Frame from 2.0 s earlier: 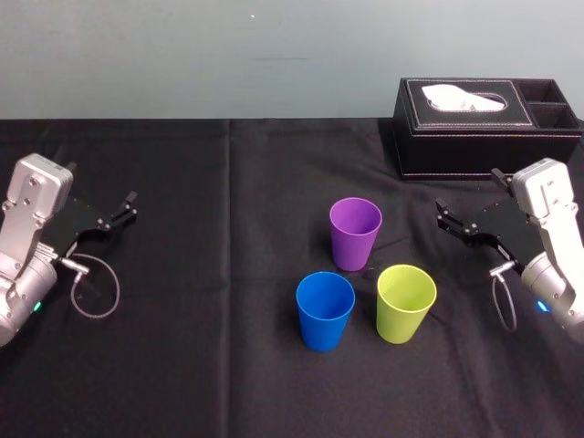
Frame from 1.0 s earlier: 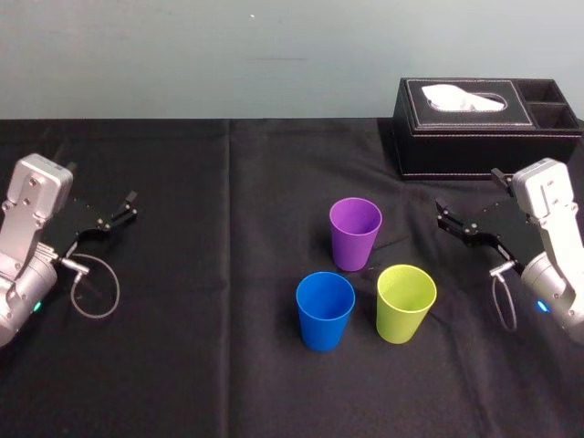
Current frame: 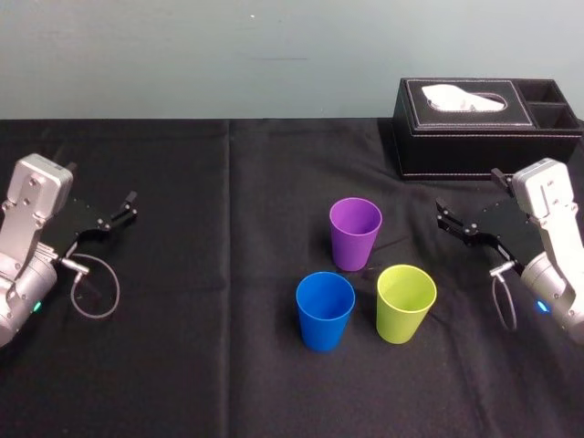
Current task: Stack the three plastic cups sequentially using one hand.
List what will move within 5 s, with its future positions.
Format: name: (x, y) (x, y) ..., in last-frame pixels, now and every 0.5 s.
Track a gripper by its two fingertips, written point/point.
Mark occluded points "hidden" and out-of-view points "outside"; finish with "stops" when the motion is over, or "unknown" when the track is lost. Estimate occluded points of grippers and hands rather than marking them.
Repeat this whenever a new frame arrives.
lime green plastic cup: (404, 302) (404, 302) (404, 302) (401, 301) (401, 301) (401, 301) (402, 302) (404, 302) (405, 300) (406, 298) (411, 290)
robot's right gripper: (439, 200)/(490, 174) (439, 200)/(490, 174) (453, 201)/(505, 177) (465, 246)/(513, 215) (460, 326)/(498, 284) (431, 342)/(467, 299) (409, 330)/(444, 288) (389, 318)/(422, 277) (386, 316)/(418, 277) (389, 311)/(414, 281) (390, 309)/(415, 280)

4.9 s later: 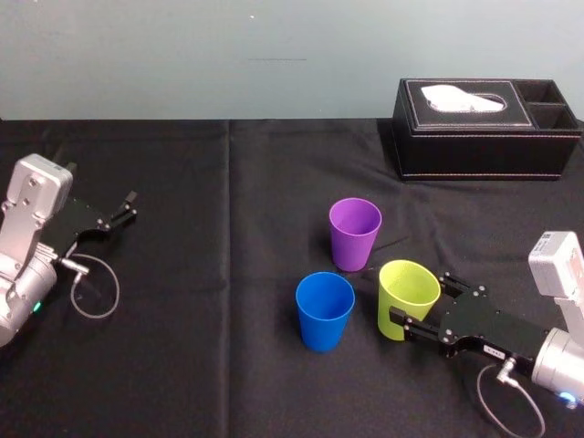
lime green plastic cup: (407, 297) (429, 258) (425, 195) (381, 169) (363, 180) (359, 195) (359, 196) (356, 214) (354, 225) stops
robot's right gripper: (390, 310)/(415, 280) (411, 270)/(440, 241) (406, 204)/(437, 179) (362, 177)/(392, 154) (346, 189)/(375, 164) (342, 205)/(370, 180) (342, 205)/(370, 180) (338, 210)/(376, 176) (340, 210)/(378, 175) (353, 260)/(388, 216) (357, 316)/(388, 268)

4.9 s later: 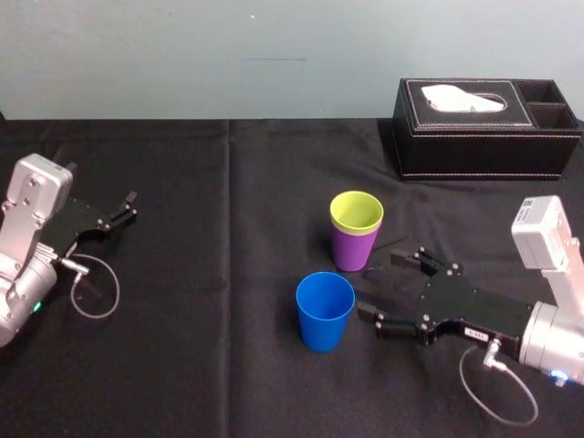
blue plastic cup: (324, 310) (324, 310) (324, 310) (323, 309) (322, 307) (324, 302) (332, 294) (344, 266) (360, 225) (376, 184) (370, 180)
robot's right gripper: (357, 307)/(388, 259) (345, 334)/(373, 286) (322, 337)/(349, 289) (308, 327)/(336, 282) (306, 323)/(333, 281) (309, 318)/(330, 285) (311, 315)/(332, 282) (348, 262)/(376, 231) (377, 204)/(408, 176) (363, 183)/(393, 156) (350, 187)/(378, 160)

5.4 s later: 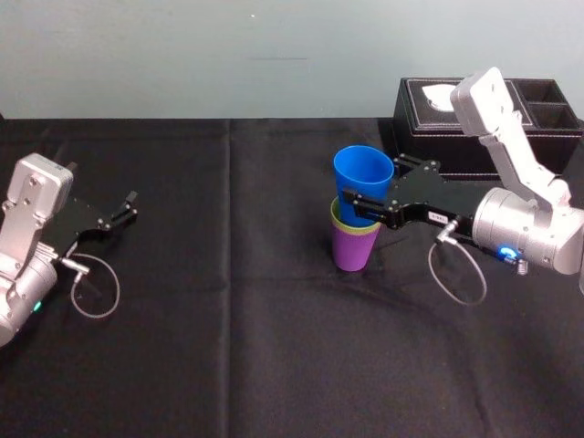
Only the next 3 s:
blue plastic cup: (361, 184) (359, 192) (357, 209) (356, 220) stops
robot's right gripper: (343, 192)/(371, 166) (341, 199)/(369, 174) (338, 203)/(375, 169) (344, 200)/(383, 165) (421, 178)/(469, 148) (476, 206)/(526, 186) (476, 210)/(526, 190)

